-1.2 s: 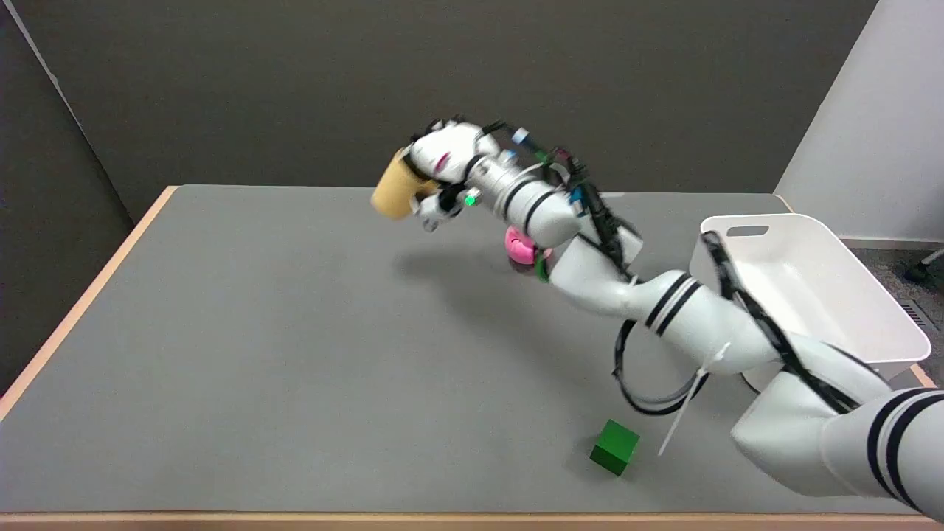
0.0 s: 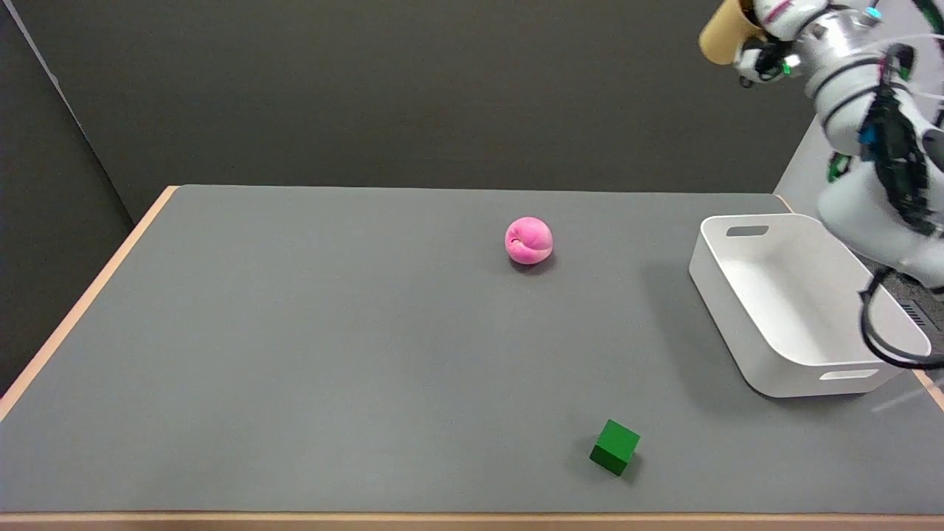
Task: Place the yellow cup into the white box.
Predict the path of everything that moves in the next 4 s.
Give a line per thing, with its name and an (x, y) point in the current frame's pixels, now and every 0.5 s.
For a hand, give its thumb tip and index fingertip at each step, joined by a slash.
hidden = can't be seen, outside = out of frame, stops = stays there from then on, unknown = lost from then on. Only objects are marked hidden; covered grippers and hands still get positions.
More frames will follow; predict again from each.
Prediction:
yellow cup: (732, 28) (766, 74) (794, 139) (793, 186) (770, 221) (747, 256) (737, 270) stops
white five-fingered robot hand: (739, 56)/(745, 4) (778, 100)/(783, 52) (810, 164)/(813, 119) (808, 203)/(820, 153) (781, 227)/(807, 166) (754, 251)/(794, 178) (702, 222)/(736, 150) (634, 156)/(647, 96) (580, 103)/(577, 53)

